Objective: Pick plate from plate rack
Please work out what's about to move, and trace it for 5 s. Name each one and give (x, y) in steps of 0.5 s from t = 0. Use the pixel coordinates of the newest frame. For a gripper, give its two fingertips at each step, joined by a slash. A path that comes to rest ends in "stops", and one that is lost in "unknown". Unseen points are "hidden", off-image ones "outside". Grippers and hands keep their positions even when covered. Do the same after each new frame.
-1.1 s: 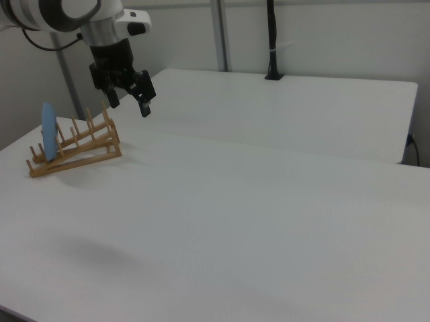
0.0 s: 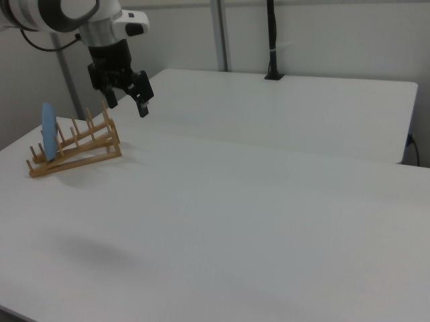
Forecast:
blue plate: (50, 131) (50, 131) (50, 131) (50, 131) (50, 131) (50, 131) (50, 131) (50, 131) (50, 131) (49, 126) (49, 116)
gripper: (144, 115)/(116, 108) (144, 115)/(116, 108) (144, 116)/(115, 108) (119, 109)/(85, 109) (71, 94)/(43, 98) (53, 94)/(31, 96) (47, 111)/(28, 110) (45, 112)/(28, 111) (49, 117)/(34, 117) (48, 122)/(46, 122) (48, 118)/(47, 118)

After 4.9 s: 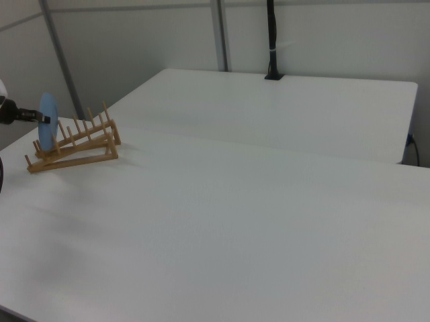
blue plate: (48, 122) (52, 96) (57, 95) (62, 126) (96, 171) (121, 201) (132, 212) (140, 221) stops
gripper: (48, 120)/(47, 120) (50, 95)/(49, 95) (62, 83)/(60, 82) (78, 112)/(75, 111) (126, 164)/(123, 164) (156, 197)/(153, 197) (167, 214)/(163, 213) (183, 219)/(157, 210) (175, 166)/(145, 155) (123, 117)/(97, 104) (122, 114)/(97, 102)

